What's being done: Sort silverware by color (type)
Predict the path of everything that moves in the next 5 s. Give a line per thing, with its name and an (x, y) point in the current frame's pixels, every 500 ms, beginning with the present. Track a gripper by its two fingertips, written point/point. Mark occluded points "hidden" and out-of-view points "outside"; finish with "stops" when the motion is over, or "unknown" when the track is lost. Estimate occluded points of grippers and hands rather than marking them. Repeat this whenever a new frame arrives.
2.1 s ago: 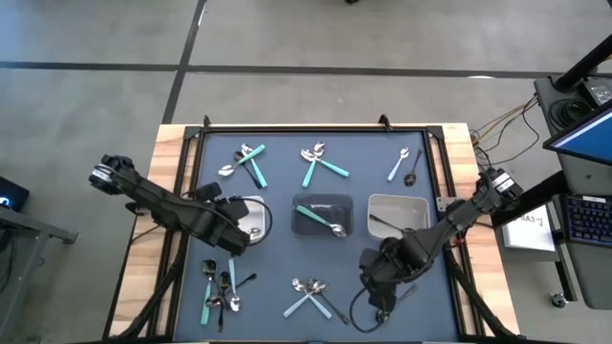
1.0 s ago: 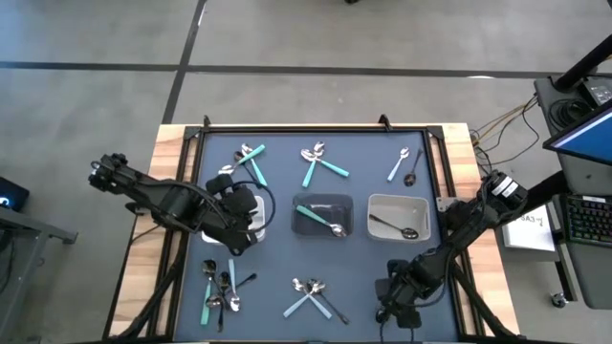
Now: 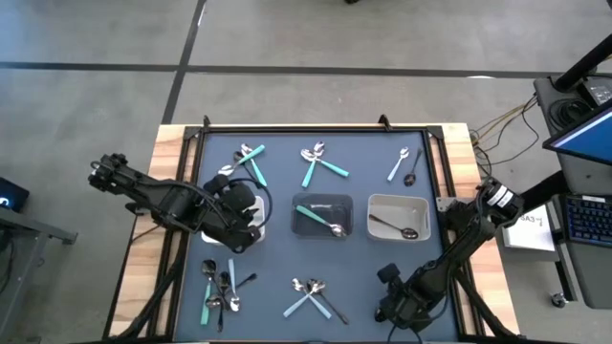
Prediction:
black spoon: (397, 304) (391, 277) (386, 250) (381, 224) (384, 224) (388, 224) stops
robot's left gripper: (256, 203)/(258, 207) (256, 203)/(259, 206) (252, 181)/(255, 185) (230, 129)/(234, 134) (213, 124)/(217, 128) (225, 168)/(228, 173) (232, 238)/(234, 241) (228, 253)/(231, 256) (230, 260)/(233, 262) (229, 265)/(233, 267) (231, 267)/(234, 268)
robot's right gripper: (393, 298)/(393, 297) (395, 305)/(395, 305) (381, 272)/(381, 272) (381, 226)/(381, 226) (392, 221)/(392, 221) (397, 227)/(398, 225) (390, 231)/(393, 225) (384, 233)/(386, 226) stops

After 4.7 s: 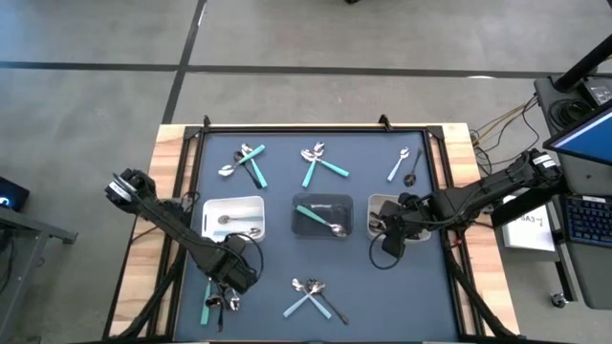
light blue-handled spoon: (233, 285) (233, 285) (233, 285) (231, 286) (230, 285) (225, 265) hidden hidden (239, 226) stops
robot's left gripper: (230, 266)/(233, 268) (232, 267)/(232, 267) (228, 268)/(233, 270) (231, 271)/(236, 273) (247, 279)/(249, 280) (236, 232)/(238, 233) (239, 211)/(241, 213) (238, 210)/(243, 215) (242, 271)/(247, 275) (205, 299)/(212, 301) (212, 289)/(218, 291)

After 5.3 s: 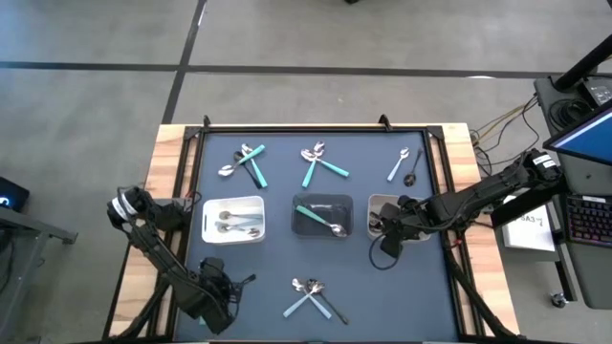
black spoon: (214, 285) (214, 285) (214, 285) (222, 279) (251, 267) (282, 241) (296, 240) (302, 240) (307, 238) (311, 237) (317, 235)
black spoon: (231, 290) (231, 290) (231, 290) (227, 303) stops
teal-handled spoon: (208, 294) (208, 294) (208, 294) hidden hidden (199, 285) stops
robot's left gripper: (214, 284)/(220, 286) (214, 287)/(219, 288) (214, 289)/(217, 289) (223, 295)/(223, 295) (255, 268)/(255, 268) (287, 242)/(287, 242) (300, 244)/(300, 244) (302, 239)/(302, 239) (308, 238)/(308, 238) (313, 235)/(313, 235) (315, 236)/(315, 236)
robot's right gripper: (382, 232)/(384, 227) (381, 232)/(383, 227) (381, 232)/(383, 227) (381, 232)/(383, 227) (355, 236)/(357, 232) (332, 235)/(334, 232) (313, 231)/(315, 227) (307, 229)/(311, 222) (308, 223)/(311, 218) (308, 222)/(311, 218) (312, 218)/(312, 218)

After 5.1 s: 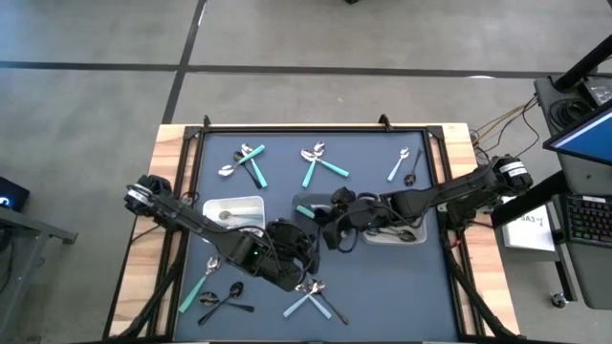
black spoon: (318, 234) (352, 210) (394, 212) (387, 213) (384, 217) (383, 221) stops
robot's left gripper: (314, 236)/(315, 237) (311, 235)/(315, 237) (301, 225)/(305, 228) (287, 211)/(290, 213) (278, 216)/(281, 219) (274, 235)/(277, 238) (277, 277)/(279, 281) (283, 296)/(284, 301) (296, 316)/(297, 321) (309, 334)/(310, 339) (305, 323)/(307, 328)
robot's right gripper: (314, 218)/(314, 217) (339, 202)/(339, 202) (388, 189)/(388, 189) (393, 198)/(393, 198) (392, 208)/(395, 204) (376, 232)/(379, 229) (374, 250)/(375, 247) (367, 257)/(369, 253) stops

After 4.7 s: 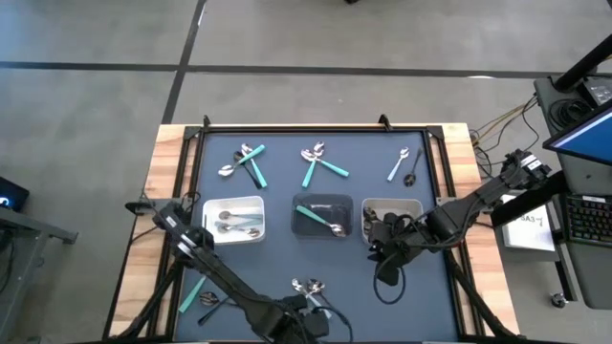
light blue-handled spoon: (305, 299) (305, 299) (305, 299) (305, 300) (302, 298) (283, 277) (260, 252) (237, 228) (231, 224) stops
robot's left gripper: (314, 336)/(315, 341) (301, 318)/(303, 323) (297, 304)/(299, 309) (297, 303)/(299, 307) (297, 304)/(298, 307) (299, 305)/(300, 306) (285, 271)/(286, 272) (237, 236)/(238, 237) (222, 223)/(226, 225) (228, 259)/(231, 261) (203, 283)/(207, 285)

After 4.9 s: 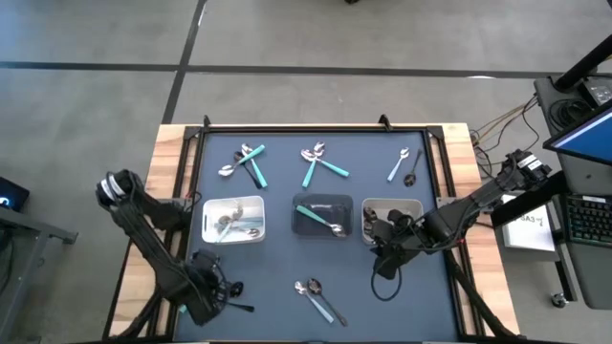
teal-handled spoon: (199, 285) (199, 285) (199, 285) (198, 284) (200, 279) (226, 260) (276, 223) (315, 188) (325, 183) (325, 190) (327, 204)
robot's left gripper: (204, 280)/(209, 282) (201, 285)/(205, 286) (197, 281)/(202, 282) (188, 281)/(193, 282) (199, 288)/(200, 288) (223, 268)/(225, 268) (279, 222)/(280, 222) (315, 188)/(316, 188) (314, 177)/(316, 178) (314, 179)/(318, 181) (314, 180)/(322, 184)
robot's right gripper: (371, 250)/(373, 244) (373, 249)/(375, 243) (373, 250)/(375, 243) (373, 248)/(374, 242) (372, 248)/(374, 241) (372, 247)/(373, 240) (371, 247)/(373, 241) (369, 243)/(370, 236) (367, 237)/(369, 231) stops

